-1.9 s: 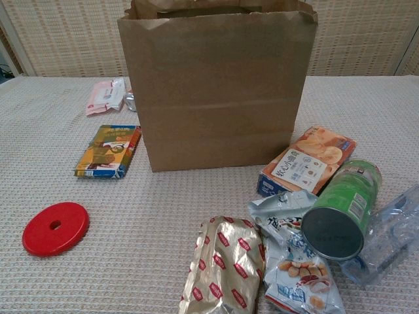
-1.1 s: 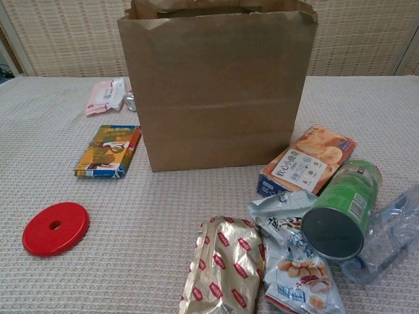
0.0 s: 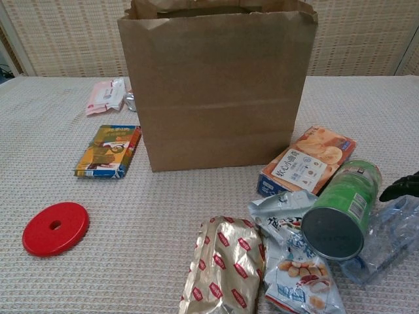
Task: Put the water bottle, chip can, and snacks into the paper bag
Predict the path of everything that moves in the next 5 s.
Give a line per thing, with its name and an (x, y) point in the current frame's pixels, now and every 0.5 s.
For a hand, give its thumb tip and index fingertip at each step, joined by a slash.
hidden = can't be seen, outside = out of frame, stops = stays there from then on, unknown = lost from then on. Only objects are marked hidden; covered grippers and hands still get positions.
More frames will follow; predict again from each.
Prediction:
clear plastic water bottle: (392, 236) (389, 243) (388, 243) (391, 227) (393, 160) (390, 93) hidden hidden (270, 1) hidden hidden
green chip can: (343, 209) (343, 209) (341, 205) (337, 190) (349, 204) (351, 213) (346, 210) stops
five-fingered robot hand: (418, 258)/(380, 200) (418, 265)/(373, 211) (418, 259)/(376, 216) (418, 244)/(395, 202) (418, 184)/(408, 141) (418, 122)/(409, 72) outside outside outside outside outside

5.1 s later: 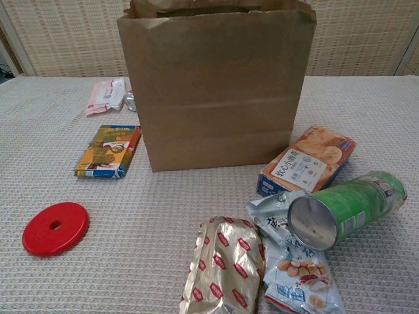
green chip can: (346, 210) (346, 210) (346, 210) (346, 210) (347, 207) (363, 121) (378, 8) hidden (257, 2) (241, 4) hidden
five-fingered robot hand: outside (400, 44)/(373, 0) (418, 196)/(350, 126) (400, 245)/(316, 167) (350, 233)/(305, 187) (345, 188)/(319, 133) outside outside outside (215, 9)/(211, 0) outside

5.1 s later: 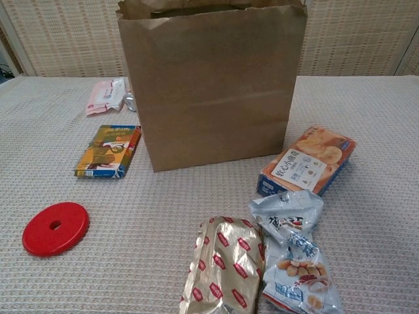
light blue peanut packet: (295, 253) (295, 253) (295, 253) (295, 253) (297, 254) (306, 242) (300, 149) (267, 24) (237, 0) (229, 0) (229, 0)
gold foil snack packet: (223, 270) (223, 270) (223, 270) (223, 270) (228, 266) (226, 261) (213, 262) stops
five-fingered robot hand: outside (354, 55)/(304, 0) (382, 209)/(277, 142) (363, 254)/(256, 207) (348, 269)/(264, 237) (333, 248)/(294, 230) (320, 156)/(303, 133) (303, 55)/(288, 23) outside outside outside

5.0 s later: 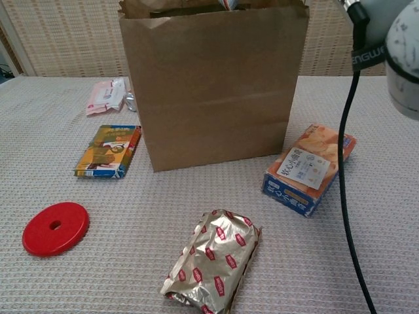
light blue peanut packet: (229, 0) (248, 8) hidden hidden hidden hidden hidden hidden hidden hidden hidden
orange and blue cookie box: (309, 169) (309, 169) (309, 169) (309, 169) (309, 169) (309, 169) (309, 169) (309, 169) (312, 178) (314, 171) (303, 88)
five-fingered robot hand: outside outside outside (343, 35)/(295, 21) (405, 180)/(313, 126) (375, 211)/(289, 160) (344, 206)/(271, 158) (329, 203)/(263, 157) (329, 210)/(274, 173) (333, 203)/(279, 159) (314, 147)/(265, 79)

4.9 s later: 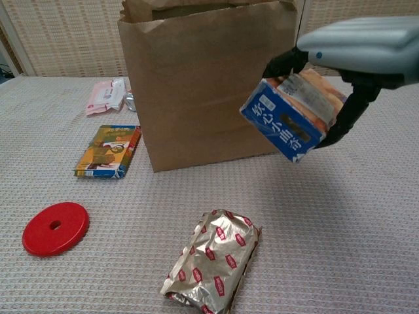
orange and blue cookie box: (299, 110) (321, 0) hidden hidden (229, 7) hidden hidden hidden hidden hidden hidden
five-fingered robot hand: (314, 147)/(265, 79) outside outside outside (204, 35)/(184, 0) (234, 5)/(190, 0) outside (308, 94)/(237, 33) (319, 242)/(211, 174) (280, 282)/(183, 225) (233, 283)/(180, 248)

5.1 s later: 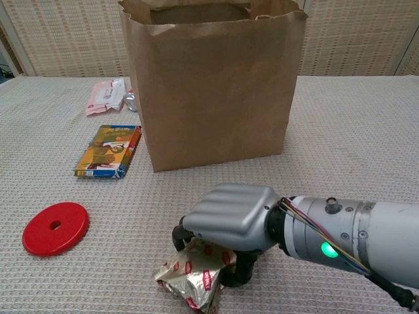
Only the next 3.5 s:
gold foil snack packet: (208, 262) (222, 213) (249, 48) hidden (250, 3) hidden hidden hidden
five-fingered robot hand: (223, 281)/(181, 251) (224, 223)/(195, 196) (238, 43)/(215, 37) outside outside outside (332, 9)/(288, 0) outside

